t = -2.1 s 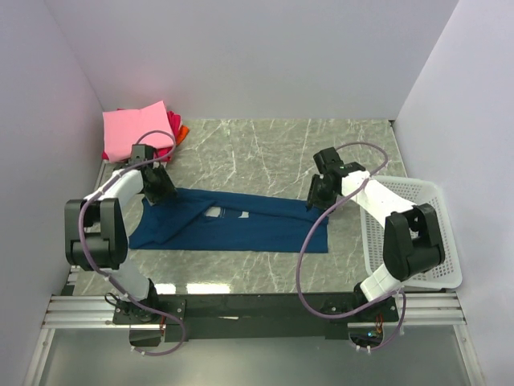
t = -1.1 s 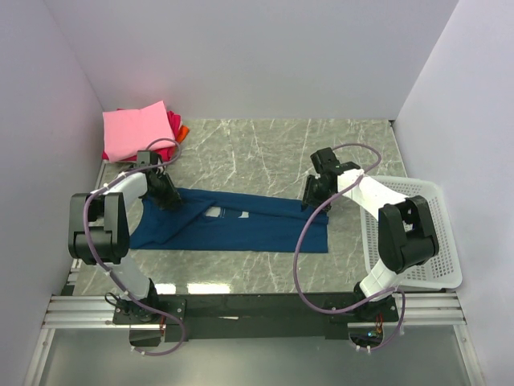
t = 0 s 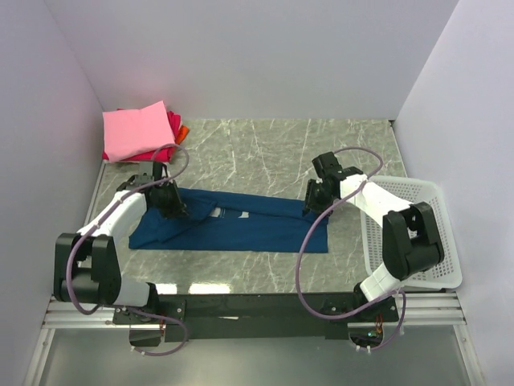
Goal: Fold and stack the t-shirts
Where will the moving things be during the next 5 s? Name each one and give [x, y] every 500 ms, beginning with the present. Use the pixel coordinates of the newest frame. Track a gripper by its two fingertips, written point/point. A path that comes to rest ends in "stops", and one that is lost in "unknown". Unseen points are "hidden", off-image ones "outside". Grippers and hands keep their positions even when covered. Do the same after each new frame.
robot's left gripper: [189, 214]/[189, 214] [195, 227]/[195, 227] [203, 237]/[207, 234] [191, 214]/[202, 208] [164, 209]/[173, 200] [159, 209]/[168, 200] [160, 207]/[168, 199] [157, 207]/[166, 199] stops
robot's right gripper: [303, 215]/[312, 217] [303, 220]/[312, 222] [302, 221]/[312, 223] [307, 213]/[316, 216] [315, 210]/[326, 213] [313, 211]/[323, 215] [309, 218]/[318, 220] [311, 222]/[318, 224] [315, 228]/[322, 230] [306, 198]/[314, 200] [284, 207]/[292, 208]

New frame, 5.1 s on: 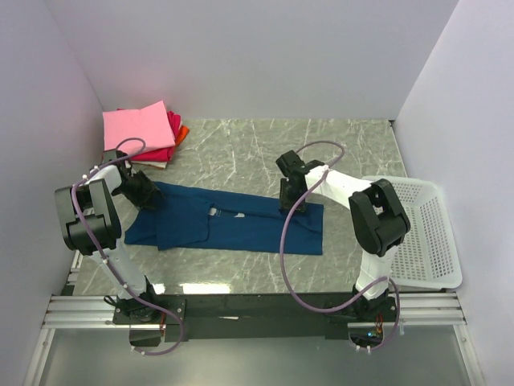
dark blue t-shirt: [222, 220] [222, 220] [222, 220] [222, 220] [224, 220] [237, 219] [252, 218] [253, 218] [253, 218] [257, 212] [255, 204]
robot's left gripper: [155, 207]/[164, 198] [155, 207]/[163, 198] [155, 207]/[163, 198] [154, 206]/[163, 197] [159, 203]/[168, 195] [182, 185]/[192, 180] [217, 165]/[227, 162] [209, 171]/[221, 166] [213, 181]/[224, 176] [232, 160]/[241, 155] [240, 148]/[249, 144]
robot's right gripper: [283, 213]/[290, 214] [283, 218]/[291, 219] [285, 223]/[292, 224] [291, 215]/[300, 217] [301, 222]/[309, 224] [309, 249]/[317, 251] [309, 255]/[318, 258] [300, 238]/[309, 240] [296, 251]/[305, 253] [277, 258]/[286, 259] [261, 248]/[270, 249]

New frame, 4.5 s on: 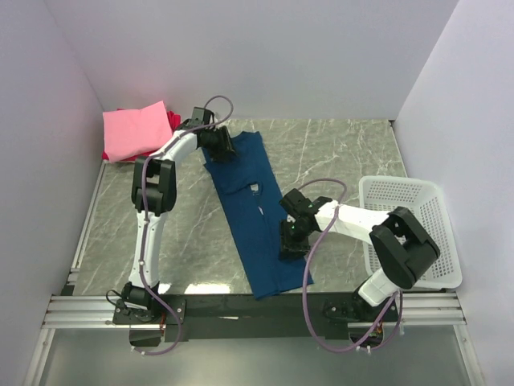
dark blue t-shirt: [257, 212] [255, 205] stops
robot's left gripper: [229, 162]/[239, 157] [240, 149]/[249, 145] [234, 145]/[244, 140] [221, 184]/[236, 181] [218, 250]/[233, 247] [228, 270]/[243, 268] [229, 276]/[239, 274] [237, 282]/[237, 282] stops
robot's right gripper: [280, 258]/[289, 259] [262, 250]/[271, 250] [271, 248]/[282, 248] [282, 263]/[294, 263] [285, 274]/[296, 274] [284, 273]/[294, 272] [284, 273]/[294, 273] [289, 276]/[289, 276] [293, 278]/[297, 278] [297, 278]/[305, 278] [289, 277]/[298, 277]

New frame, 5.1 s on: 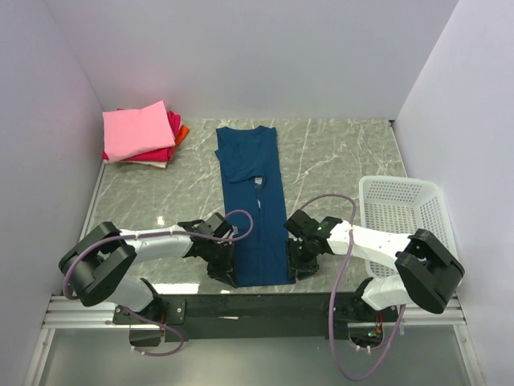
dark blue t-shirt: [255, 206] [254, 206] [253, 206] [252, 201] [251, 193] [251, 185] [250, 181] [250, 177] stops
robot's left gripper: [236, 285]/[236, 285] [234, 285]/[234, 285] [228, 284]/[228, 284] [229, 269]/[229, 269] [224, 241]/[224, 241] [226, 218]/[226, 218] [222, 201]/[222, 201] [223, 190]/[223, 190] [223, 191]/[223, 191] [225, 187]/[225, 187] [215, 171]/[225, 164]
robot's right gripper: [288, 277]/[297, 278] [290, 284]/[293, 284] [291, 284]/[291, 284] [282, 263]/[282, 263] [276, 241]/[276, 241] [279, 212]/[279, 212] [277, 190]/[277, 190] [277, 186]/[277, 186] [277, 186]/[277, 186] [279, 185]/[279, 185] [267, 170]/[278, 172]

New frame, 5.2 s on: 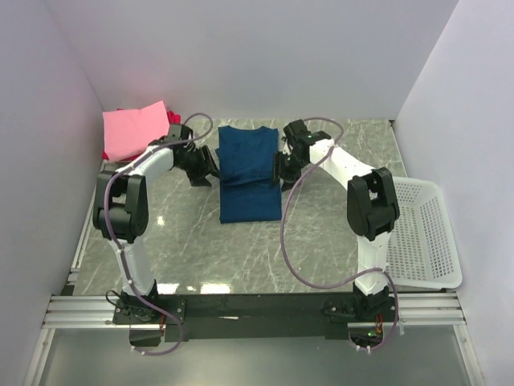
robot's left gripper: [212, 184]/[223, 177] [216, 208]/[227, 202] [212, 218]/[224, 214] [211, 222]/[223, 217] [213, 220]/[225, 216] [213, 220]/[225, 216] [213, 220]/[225, 216] [216, 221]/[223, 218] [225, 223]/[228, 221] [226, 224]/[226, 224] [220, 220]/[220, 220]
robot's right gripper: [270, 188]/[280, 190] [258, 187]/[268, 187] [251, 171]/[261, 172] [261, 167]/[271, 169] [278, 208]/[288, 210] [277, 215]/[286, 216] [278, 220]/[282, 221] [279, 222]/[279, 222] [279, 222]/[279, 222] [282, 224]/[282, 224] [289, 218]/[289, 218]

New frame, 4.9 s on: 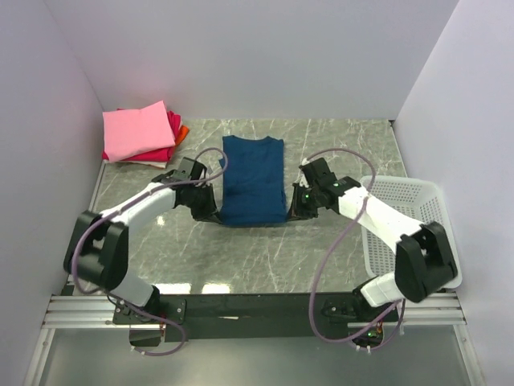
dark blue t-shirt: [254, 182] [255, 195] [258, 194] [261, 192] [259, 187] [257, 183] stops
robot's left gripper: [220, 221]/[220, 221] [217, 223]/[217, 223] [225, 204]/[225, 204] [231, 183]/[231, 183] [227, 168]/[227, 168] [224, 164]/[224, 164] [215, 169]/[222, 164] [206, 182]/[218, 173] [211, 196]/[222, 187] [218, 198]/[229, 189] [221, 196]/[232, 186]
robot's right gripper: [288, 218]/[288, 218] [295, 228]/[295, 228] [302, 205]/[302, 205] [302, 179]/[302, 179] [294, 157]/[294, 157] [287, 151]/[287, 151] [280, 152]/[291, 154] [282, 159]/[294, 161] [265, 177]/[272, 178] [276, 195]/[283, 196] [277, 196]/[284, 197]

